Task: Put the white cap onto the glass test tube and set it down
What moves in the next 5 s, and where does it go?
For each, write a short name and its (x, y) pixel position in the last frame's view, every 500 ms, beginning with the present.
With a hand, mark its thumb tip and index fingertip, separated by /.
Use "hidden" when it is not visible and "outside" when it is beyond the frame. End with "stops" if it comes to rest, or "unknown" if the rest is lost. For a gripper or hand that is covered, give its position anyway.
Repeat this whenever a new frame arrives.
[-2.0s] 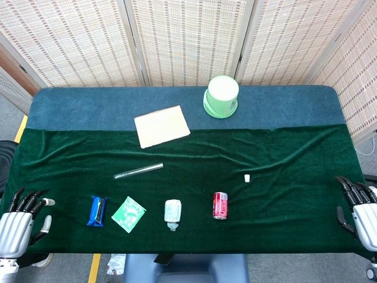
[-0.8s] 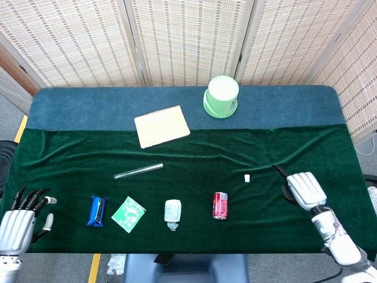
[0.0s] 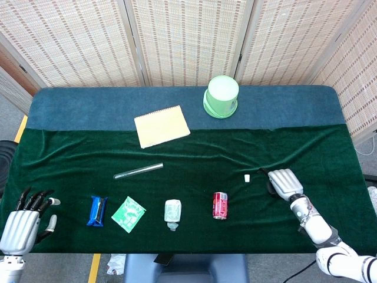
left robot hand: (55, 216)/(59, 203) (55, 216)/(59, 203) (56, 217)/(61, 204) (56, 217)/(61, 204) (56, 217)/(61, 204) (57, 217)/(61, 204) (57, 218)/(61, 205) (57, 218)/(61, 205) (57, 218)/(61, 205) (57, 217)/(61, 204) (68, 206)/(73, 194)
right robot hand: (269, 183)/(258, 172) (259, 182)/(249, 172) (259, 189)/(249, 178) (260, 194)/(248, 181) (255, 198)/(247, 178) (255, 196)/(247, 174) (254, 192)/(246, 176) (252, 189)/(246, 179) (250, 188)/(246, 180) (248, 188)/(246, 180) (253, 183)/(251, 175)

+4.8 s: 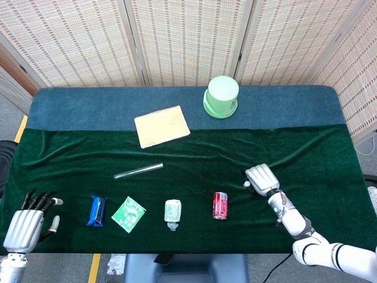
white cap: (247, 184) (260, 172) (270, 171) (274, 172) stops
left robot hand: (58, 216)/(62, 202) (84, 191)/(89, 181) (123, 181)/(128, 167) (137, 180)/(141, 165) (129, 178)/(133, 164) (120, 175)/(124, 162) (126, 173)/(129, 161) (136, 174)/(138, 163) (139, 175)/(141, 165) (138, 175)/(139, 167) (135, 174)/(137, 166)
right robot hand: (248, 187)/(246, 179) (261, 175)/(259, 167) (271, 174)/(270, 166) (276, 175)/(273, 168) stops

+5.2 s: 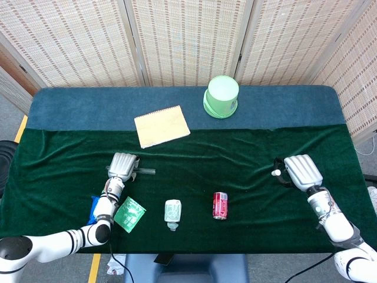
white cap: (276, 173) (257, 175) (219, 182) (204, 185) (197, 185) (194, 185) (195, 185) (193, 185) (190, 185) stops
glass test tube: (131, 170) (135, 173) (155, 183) (165, 187) (167, 187) (168, 188) (168, 188) (168, 188) (167, 188) (166, 187) (164, 185)
left robot hand: (134, 174)/(136, 166) (142, 176)/(142, 168) (163, 186)/(164, 178) (173, 191)/(174, 182) (175, 191)/(176, 183) (176, 192)/(177, 183) (176, 192)/(177, 183) (177, 192)/(178, 183) (176, 191)/(177, 183) (174, 190)/(176, 182) (173, 189)/(174, 181)
right robot hand: (277, 176)/(276, 169) (259, 179)/(257, 170) (222, 186)/(219, 177) (208, 188)/(204, 179) (201, 188)/(196, 179) (198, 188)/(192, 179) (199, 188)/(193, 179) (197, 189)/(191, 180) (194, 188)/(188, 179) (194, 188)/(188, 179) (194, 182)/(180, 166)

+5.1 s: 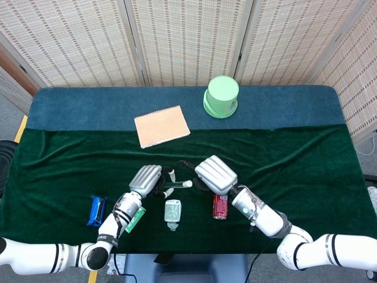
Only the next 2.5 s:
white cap: (187, 184) (166, 176) (162, 180) stops
glass test tube: (164, 185) (141, 173) (137, 176) stops
left robot hand: (173, 189)/(174, 181) (146, 177)/(147, 170) (142, 181)/(143, 174) (137, 178)/(141, 166) (110, 179)/(115, 161) (78, 186)/(81, 166)
right robot hand: (194, 180)/(178, 163) (231, 165)/(216, 146) (249, 165)/(236, 145) (265, 166)/(253, 147) (298, 172)/(291, 152) (328, 181)/(323, 157)

